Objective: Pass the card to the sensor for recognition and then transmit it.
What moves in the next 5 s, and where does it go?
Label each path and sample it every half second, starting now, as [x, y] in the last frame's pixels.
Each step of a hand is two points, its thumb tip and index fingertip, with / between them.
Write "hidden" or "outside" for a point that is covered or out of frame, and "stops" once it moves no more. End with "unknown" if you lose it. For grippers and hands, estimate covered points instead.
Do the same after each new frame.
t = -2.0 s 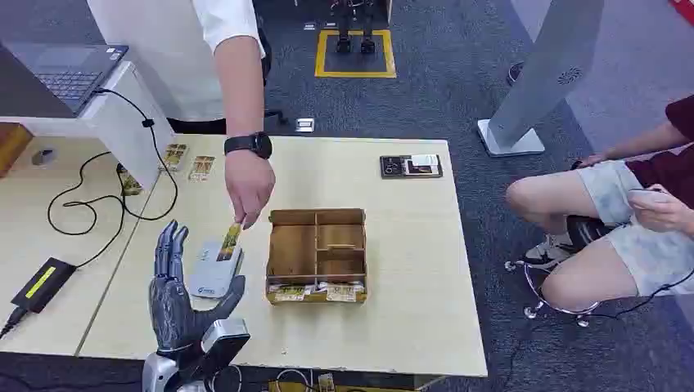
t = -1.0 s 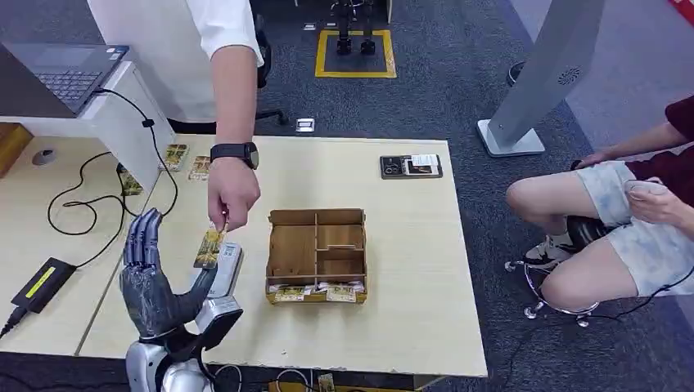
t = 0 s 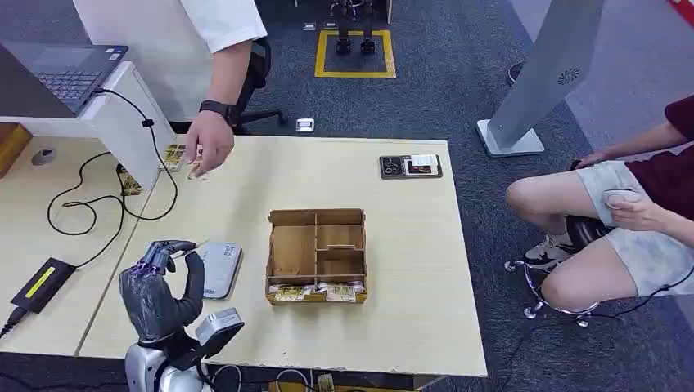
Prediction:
yellow printed card: [192, 249] [195, 250] [196, 252] [199, 266] [214, 271] [217, 271] [200, 254] [141, 238] [146, 222] [170, 194] [182, 192]
white handheld controller: [626, 204] [600, 219] [578, 236] [574, 243] [579, 239] [591, 228] [610, 204] [605, 185] [589, 165] [584, 159] [580, 162]
robot hand: [192, 253]/[196, 245] [193, 253]/[198, 245] [189, 254]/[193, 248] [193, 268]/[194, 260] [210, 274]/[213, 269] [215, 275]/[217, 269] [201, 256]/[204, 249] [144, 240]/[146, 233] [144, 226]/[147, 219] [162, 200]/[164, 193] [175, 197]/[176, 189]
human hand, with wristwatch on the left: [189, 161]/[196, 177] [183, 112]/[191, 119] [175, 80]/[182, 82] [173, 77]/[179, 79] [173, 82]/[180, 83] [176, 85]/[182, 87] [174, 86]/[181, 87] [173, 86]/[180, 87] [173, 86]/[179, 87] [177, 87]/[183, 88] [179, 99]/[185, 117]
human hand, with white controller on the right: [623, 195]/[607, 204] [599, 208]/[584, 222] [580, 223]/[565, 240] [577, 231]/[564, 250] [582, 227]/[567, 245] [594, 216]/[577, 230] [616, 192]/[595, 204] [610, 174]/[589, 184] [593, 154]/[574, 165] [590, 146]/[569, 158] [586, 148]/[564, 161]

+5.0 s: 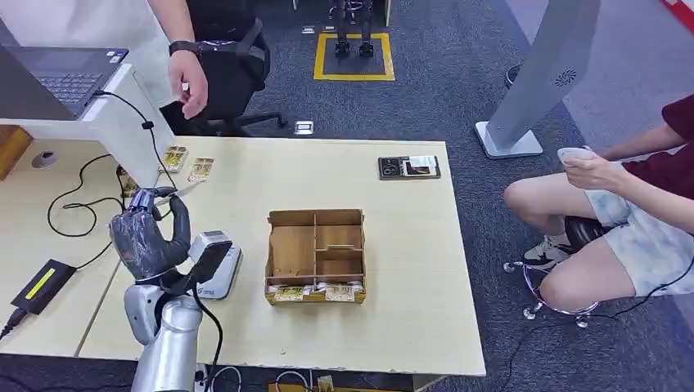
yellow printed card: [182, 192] [185, 188] [181, 194] [192, 180] [203, 167] [205, 167] [205, 167] [204, 163] [203, 160] stops
white handheld controller: [580, 162] [579, 161] [580, 160] [598, 168] [616, 175] [656, 186] [669, 172] [654, 164] [630, 164] [607, 169] [596, 173]
robot hand: [175, 197]/[176, 189] [177, 197]/[178, 189] [180, 197]/[181, 189] [193, 201]/[163, 175] [206, 206]/[145, 161] [205, 223]/[134, 182] [232, 270]/[170, 223] [268, 301]/[226, 249] [297, 321]/[274, 267] [312, 321]/[304, 267] [310, 301]/[312, 246]
human hand, with wristwatch on the left: [179, 99]/[185, 117] [166, 153]/[180, 182] [190, 183]/[191, 195] [197, 167]/[205, 177] [205, 152]/[219, 159] [201, 146]/[210, 154] [192, 180]/[206, 182] [191, 171]/[202, 175] [189, 167]/[200, 171] stops
human hand, with white controller on the right: [586, 148]/[564, 161] [586, 148]/[563, 161] [588, 146]/[564, 158] [606, 153]/[581, 164] [625, 160]/[599, 170] [673, 175]/[641, 178] [687, 168]/[654, 161] [671, 160]/[639, 154] [644, 158]/[613, 156] [616, 160]/[589, 163] [600, 161]/[579, 168]

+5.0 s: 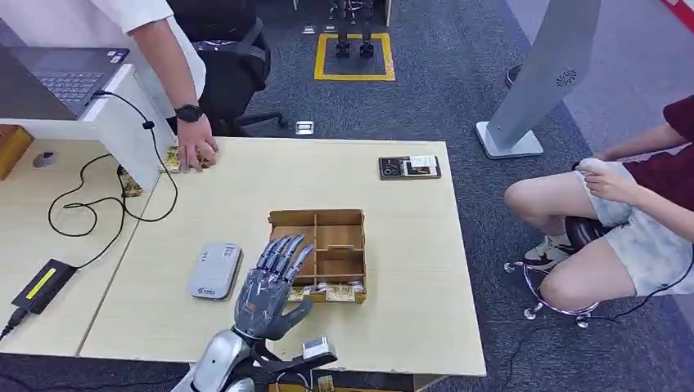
white handheld controller: [596, 173] [595, 175] [592, 179] [593, 177] [595, 176] [593, 175] [584, 185] [579, 193] [577, 196] [579, 197] [583, 198]
robot hand: [310, 301]/[312, 246] [309, 301]/[316, 249] [305, 292]/[312, 279] [305, 292]/[312, 280] [305, 292]/[312, 281] [308, 299]/[313, 257] [314, 305]/[317, 254] [294, 292]/[294, 242] [277, 285]/[278, 237] [273, 281]/[273, 235] [277, 283]/[282, 252]
human hand, with wristwatch on the left: [184, 170]/[200, 170] [202, 154]/[215, 159] [191, 130]/[211, 145] [200, 133]/[211, 147] [210, 136]/[210, 149] [215, 137]/[211, 149] stops
human hand, with white controller on the right: [600, 161]/[579, 168] [597, 164]/[578, 171] [594, 167]/[575, 175] [596, 165]/[576, 173] [597, 163]/[577, 170] [596, 163]/[577, 169] [586, 174]/[566, 179] [580, 181]/[560, 188] [579, 185]/[558, 192] [582, 187]/[562, 191] [585, 188]/[566, 191]

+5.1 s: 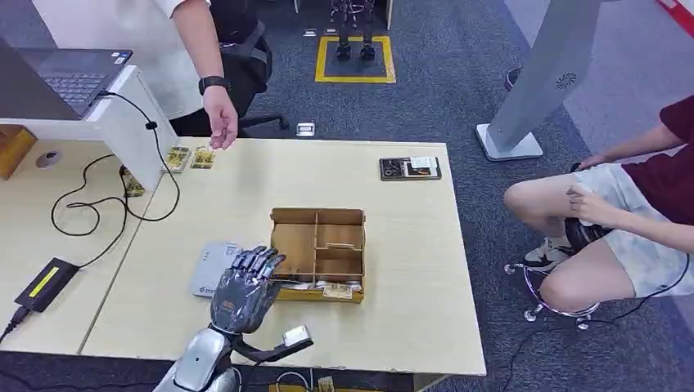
yellow printed card: [283, 282] [285, 286] [286, 284] [287, 282] [288, 280] [276, 247] [256, 197] [245, 176] [242, 170] [236, 163] [221, 158]
pale yellow printed card: [337, 290] [338, 301] [336, 304] [333, 306] [331, 309] [325, 305] stops
white handheld controller: [583, 198] [583, 198] [583, 191] [583, 184] [583, 178] [570, 148] [561, 133] [562, 127] [575, 128] [601, 144] [634, 164]
robot hand: [279, 284]/[284, 257] [283, 289]/[290, 280] [282, 286]/[289, 278] [281, 283]/[288, 276] [280, 280]/[287, 274] [267, 248]/[274, 241] [246, 197]/[255, 192] [239, 178]/[244, 168] [245, 177]/[229, 146] [259, 191]/[210, 138] [258, 222]/[209, 168]
human hand, with wristwatch on the left: [217, 134]/[214, 148] [214, 136]/[210, 148] [218, 136]/[214, 148] [223, 135]/[218, 147] [228, 134]/[221, 146] [231, 139]/[233, 162] [249, 169]/[259, 194] [254, 174]/[251, 184] [251, 166]/[254, 174] [240, 148]/[251, 156] [225, 144]/[235, 150]
human hand, with white controller on the right: [586, 188]/[567, 191] [586, 188]/[568, 192] [587, 181]/[567, 186] [588, 174]/[567, 180] [590, 167]/[566, 174] [580, 138]/[553, 147] [570, 120]/[542, 131] [571, 113]/[543, 127] [586, 113]/[555, 125] [614, 131]/[581, 139] [650, 151]/[615, 159]

